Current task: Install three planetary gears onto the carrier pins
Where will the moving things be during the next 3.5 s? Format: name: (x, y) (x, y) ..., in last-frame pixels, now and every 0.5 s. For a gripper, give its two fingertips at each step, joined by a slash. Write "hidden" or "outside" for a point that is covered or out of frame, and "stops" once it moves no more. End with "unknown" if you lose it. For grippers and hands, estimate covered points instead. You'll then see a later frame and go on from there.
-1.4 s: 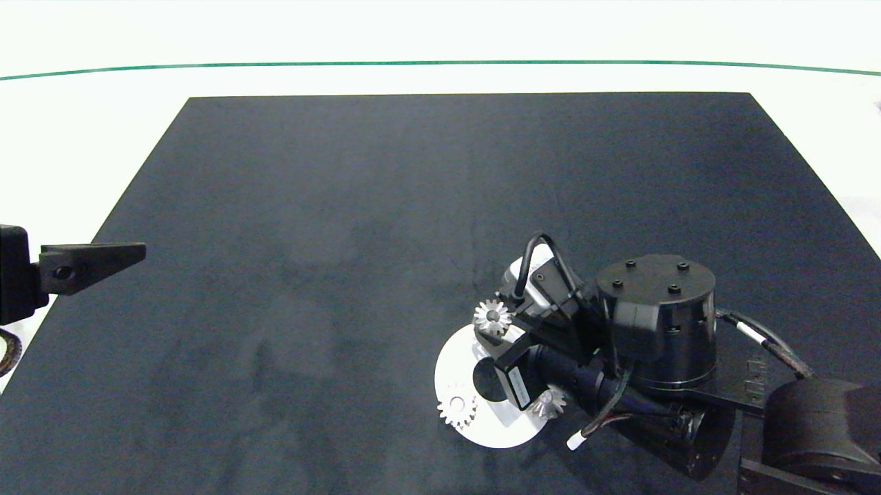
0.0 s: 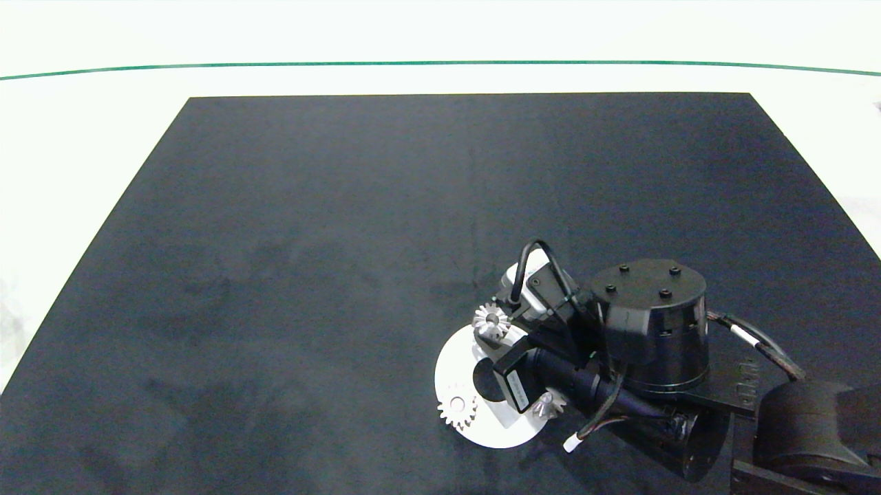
robot's left gripper: outside (3, 232)/(129, 245) (13, 232)/(137, 247) (10, 231)/(134, 246) outside/(118, 238) outside/(5, 243) outside outside
robot's right gripper: (486, 326)/(498, 316) (486, 327)/(499, 318) (460, 345)/(523, 297) (462, 340)/(526, 293) (530, 294)/(608, 259) (682, 270)/(791, 245) outside outside

